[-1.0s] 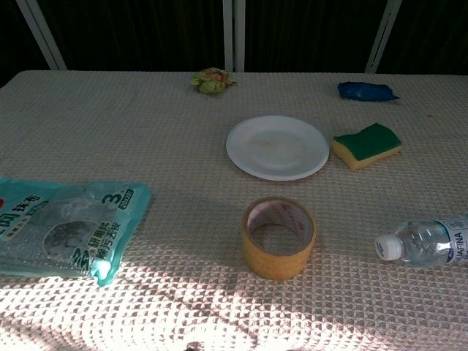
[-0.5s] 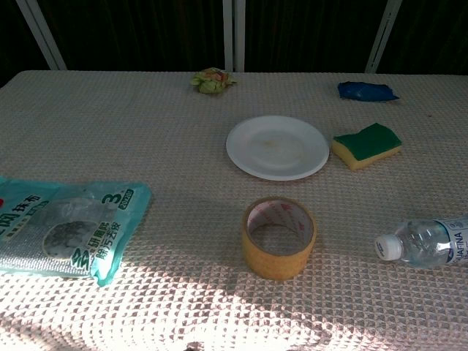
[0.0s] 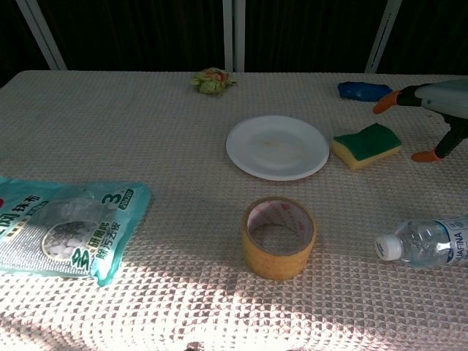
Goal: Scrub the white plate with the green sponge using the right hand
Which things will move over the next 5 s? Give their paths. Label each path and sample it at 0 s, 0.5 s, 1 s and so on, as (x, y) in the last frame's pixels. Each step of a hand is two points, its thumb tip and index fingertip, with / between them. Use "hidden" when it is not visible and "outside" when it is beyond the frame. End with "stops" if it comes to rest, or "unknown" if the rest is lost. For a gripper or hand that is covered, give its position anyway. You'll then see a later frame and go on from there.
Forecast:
green and yellow sponge: (366, 146) (366, 146) (368, 134) (341, 100) (283, 121) (292, 118) (299, 136) (275, 116) (284, 137) (266, 125) (263, 124)
white plate: (278, 148) (278, 148) (278, 148) (278, 148) (280, 147) (291, 144) (295, 144) (279, 143) (279, 143) (265, 136) (261, 135)
five-fingered robot hand: (412, 157)/(375, 112) (385, 156)/(361, 130) (380, 138)/(363, 120) (352, 102)/(334, 87) (292, 121)/(276, 109) (301, 116)/(287, 104) (307, 135)/(293, 124) (284, 116)/(271, 105) (292, 135)/(278, 126) (274, 123)/(261, 113) (271, 123)/(259, 113)

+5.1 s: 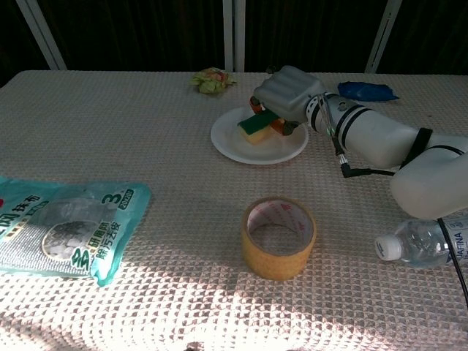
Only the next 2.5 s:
green and yellow sponge: (263, 124) (264, 110) (249, 132) (268, 146) (348, 109) (347, 135)
white plate: (260, 135) (255, 146) (255, 150) (270, 160) stops
five-fingered robot hand: (271, 123)/(258, 113) (271, 112)/(259, 99) (258, 129)/(244, 118) (278, 141)/(261, 131) (353, 113)/(339, 96) (355, 148)/(325, 95)

